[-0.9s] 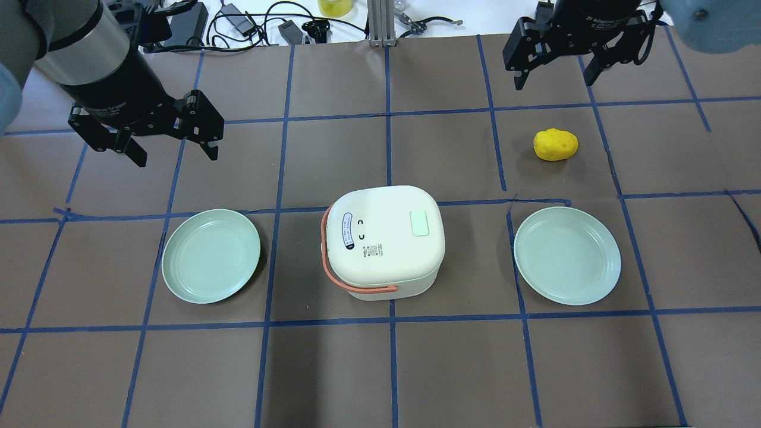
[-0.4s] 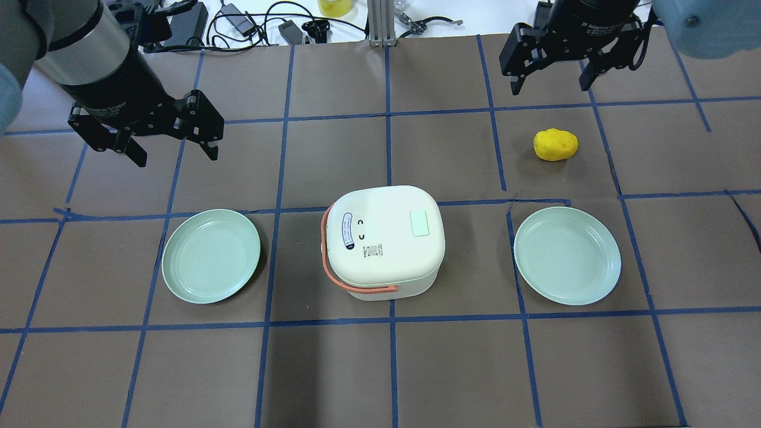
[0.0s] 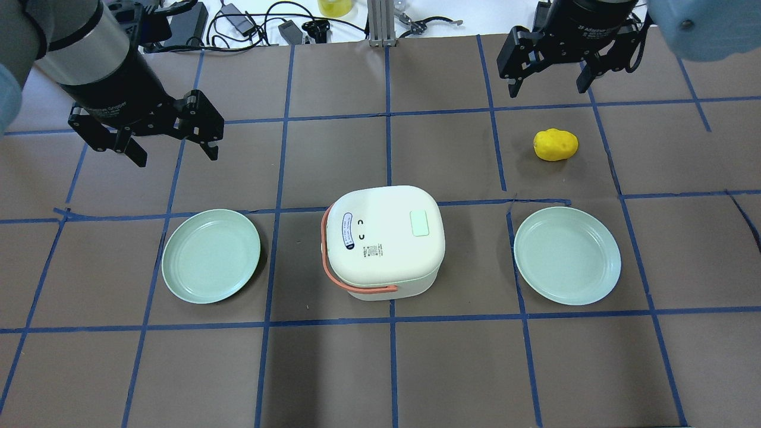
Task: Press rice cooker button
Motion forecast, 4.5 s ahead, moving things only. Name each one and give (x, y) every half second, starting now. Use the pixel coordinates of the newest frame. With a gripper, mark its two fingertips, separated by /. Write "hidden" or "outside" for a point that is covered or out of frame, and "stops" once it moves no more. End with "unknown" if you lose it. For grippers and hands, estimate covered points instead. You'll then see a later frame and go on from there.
white rice cooker lid: (385, 234) (385, 234) (385, 234) (385, 234) (385, 234) (385, 234) (381, 231) (323, 214) stops
robot's right gripper: (514, 91)/(577, 87) (502, 99)/(564, 94) (464, 130)/(513, 130) (436, 182)/(440, 182) (421, 215)/(421, 215) (420, 229)/(420, 229) (408, 200)/(434, 199) (439, 129)/(502, 123) (499, 94)/(563, 87) (504, 94)/(568, 86)

